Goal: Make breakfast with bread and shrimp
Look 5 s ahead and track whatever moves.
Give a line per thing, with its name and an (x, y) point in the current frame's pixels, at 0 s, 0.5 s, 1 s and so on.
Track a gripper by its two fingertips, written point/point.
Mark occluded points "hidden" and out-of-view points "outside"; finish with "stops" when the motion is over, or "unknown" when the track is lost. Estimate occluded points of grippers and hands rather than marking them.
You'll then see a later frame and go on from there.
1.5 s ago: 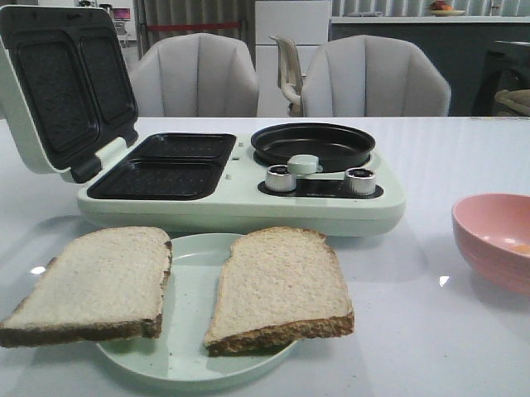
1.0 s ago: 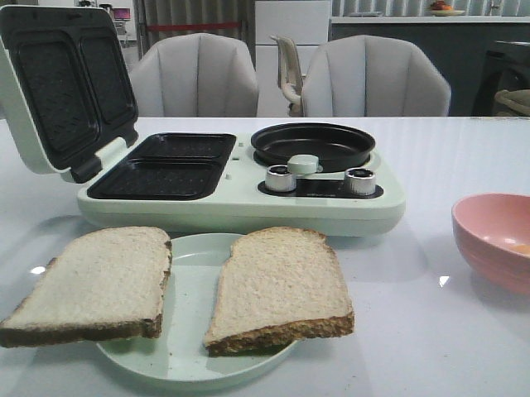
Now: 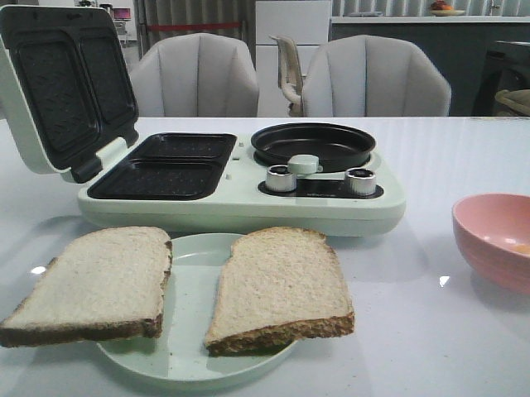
pale bread slice with dark crust: (93, 285) (93, 285) (93, 285) (93, 285) (93, 285) (93, 285) (93, 285) (93, 285) (96, 274) (99, 216) (99, 104)
bread slice with brown crust: (280, 289) (280, 289) (280, 289) (280, 289) (280, 289) (280, 289) (280, 289) (280, 289) (284, 291) (293, 293) (297, 294)
light green plate: (200, 309) (200, 309) (200, 309) (200, 309) (200, 309) (200, 309) (200, 309) (200, 309) (204, 311) (211, 314) (216, 314)
robot's left gripper: outside outside outside outside outside outside (10, 238)/(3, 316) (60, 285)/(55, 357) (62, 283)/(64, 322) (24, 225)/(29, 254) outside

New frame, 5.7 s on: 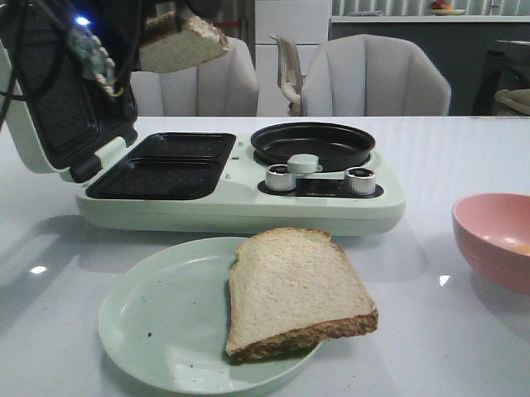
pale bread slice with dark crust: (174, 45) (176, 90) (180, 114) (183, 138) (178, 154) stops
robot's left gripper: (98, 4)/(105, 25) (133, 62)/(138, 78) (160, 87)/(165, 106) (150, 78)/(159, 113) (136, 82)/(152, 124) (65, 13)/(105, 45) outside outside stops
robot's right gripper: outside outside outside outside outside outside outside outside outside (445, 165)/(520, 198) (340, 263)/(410, 293)

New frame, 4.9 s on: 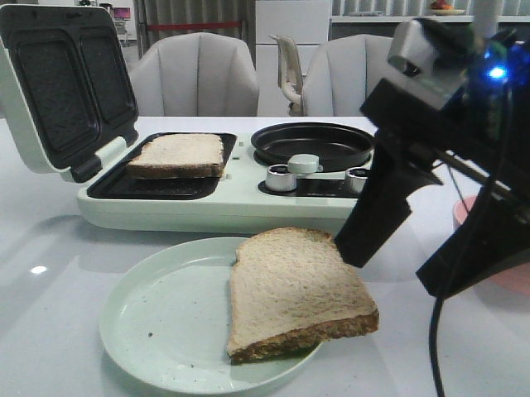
bread slice with brown crust: (299, 294) (299, 294) (299, 294) (307, 272) (218, 99) (163, 134) (152, 151) (156, 157) stops
robot's right gripper: (349, 254)/(420, 285) (310, 265)/(370, 290) (301, 272)/(347, 290) (308, 228)/(332, 238) (220, 54)/(244, 68) (170, 102)/(188, 114) (183, 98)/(220, 121) (252, 3)/(295, 21) (515, 35)/outside outside outside

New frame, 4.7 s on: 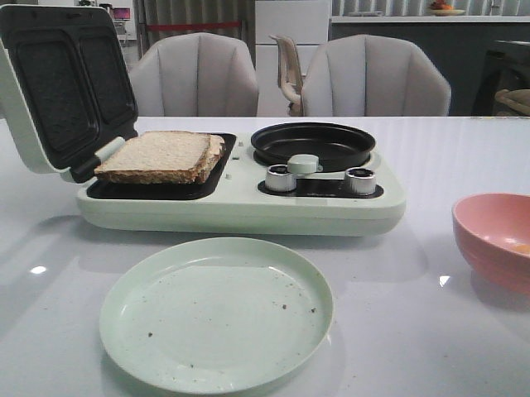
mint green sandwich maker lid: (67, 91) (67, 91) (67, 91) (67, 91) (69, 90) (125, 103) (150, 120) (161, 134) stops
robot's left gripper: outside outside outside outside outside (60, 40)/(69, 36) outside outside outside stops

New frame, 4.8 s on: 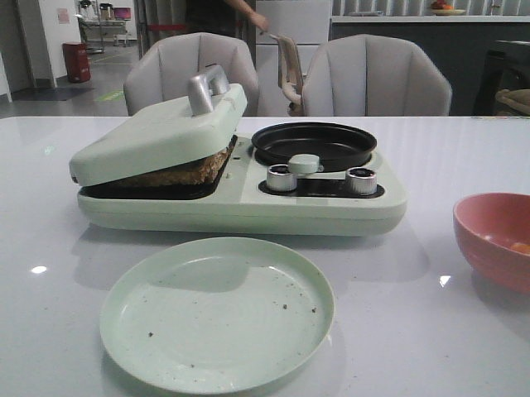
pink bowl: (508, 241) (511, 239) (511, 229) (492, 167) (425, 41) (355, 14) (344, 3) (342, 5) (343, 30) (327, 27) (344, 38)
orange shrimp: (523, 249) (524, 246) (523, 236) (498, 178) (410, 70) (353, 51) (339, 31) (338, 16) (336, 72) (311, 79) (299, 146)

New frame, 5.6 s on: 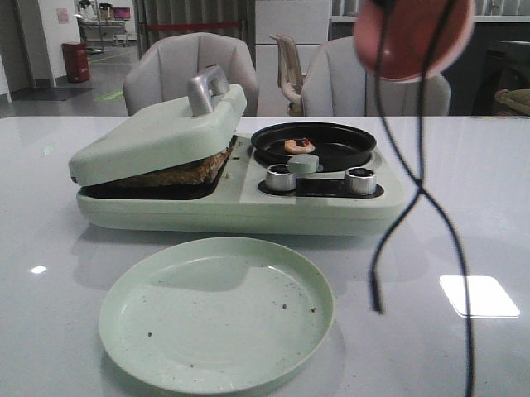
pink bowl: (413, 29) (511, 125) (523, 207) (523, 237) stops

